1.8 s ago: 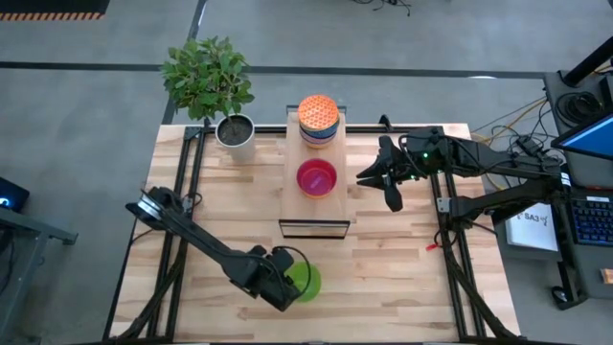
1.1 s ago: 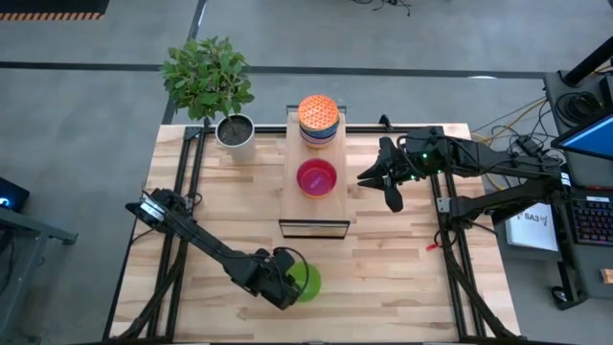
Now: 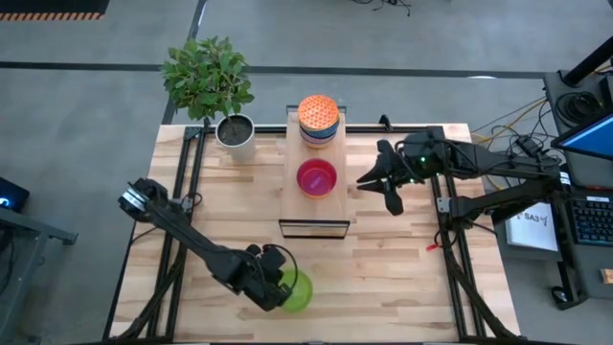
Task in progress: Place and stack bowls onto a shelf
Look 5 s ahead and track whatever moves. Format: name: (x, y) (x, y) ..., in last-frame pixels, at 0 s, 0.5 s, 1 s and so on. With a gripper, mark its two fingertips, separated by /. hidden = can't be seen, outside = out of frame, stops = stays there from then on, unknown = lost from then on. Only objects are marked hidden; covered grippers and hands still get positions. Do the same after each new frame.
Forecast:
green bowl: (292, 290) (294, 294) (295, 295) (300, 289) (307, 281) (313, 273) (318, 216) (316, 180) (315, 173) stops
robot's left gripper: (283, 274)/(283, 274) (287, 277)/(287, 277) (288, 277)/(288, 277) (294, 270)/(294, 270) (297, 265)/(297, 265) (309, 252)/(309, 252) (316, 194)/(316, 194) (304, 150)/(304, 150) (305, 152)/(305, 152) (307, 154)/(308, 156) (309, 155)/(310, 160)
robot's right gripper: (358, 187)/(357, 182) (358, 202)/(357, 197) (359, 203)/(357, 198) (359, 213)/(357, 209) (358, 215)/(356, 211) (366, 221)/(364, 217) (372, 218)/(369, 214) stops

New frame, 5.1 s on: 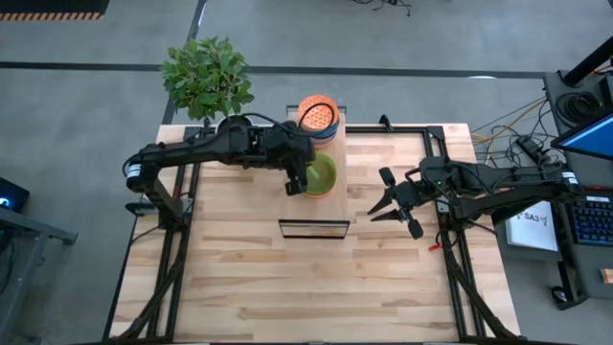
robot's left gripper: (309, 156)/(310, 162) (306, 157)/(307, 162) (306, 157)/(307, 161) (302, 198)/(303, 204) (271, 207)/(271, 213) (245, 201)/(245, 206) (236, 200)/(236, 206) (239, 203)/(238, 207) stops
robot's right gripper: (370, 220)/(368, 215) (370, 220)/(368, 215) (370, 220)/(368, 216) (366, 222)/(364, 218) (363, 212)/(361, 208) (365, 204)/(363, 200) (367, 198)/(365, 194) (371, 193)/(370, 189) (377, 193)/(375, 190) (382, 195)/(381, 192) (390, 195)/(389, 191)

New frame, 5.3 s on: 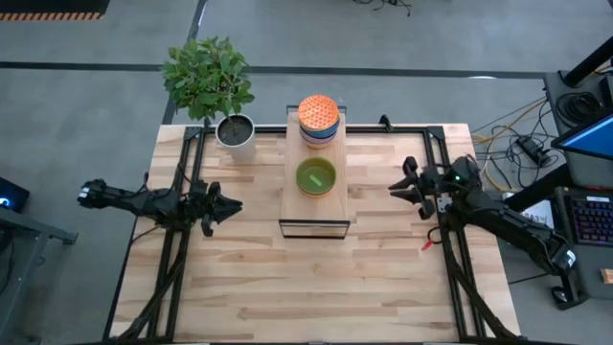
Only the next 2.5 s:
robot's right gripper: (388, 193)/(387, 189) (384, 202)/(383, 199) (381, 197)/(382, 193) (386, 206)/(386, 202) stops

